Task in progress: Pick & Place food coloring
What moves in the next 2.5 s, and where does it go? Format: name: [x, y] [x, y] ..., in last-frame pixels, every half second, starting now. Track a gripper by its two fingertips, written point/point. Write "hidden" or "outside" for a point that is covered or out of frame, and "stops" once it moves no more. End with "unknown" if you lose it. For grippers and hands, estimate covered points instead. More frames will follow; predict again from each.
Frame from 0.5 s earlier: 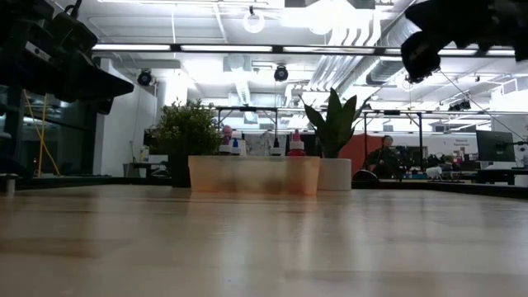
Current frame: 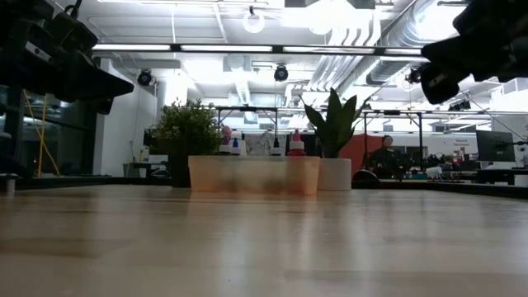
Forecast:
robot's right gripper: [424, 54]/[424, 54] [420, 63]/[420, 63] [419, 76]/[419, 76] stops

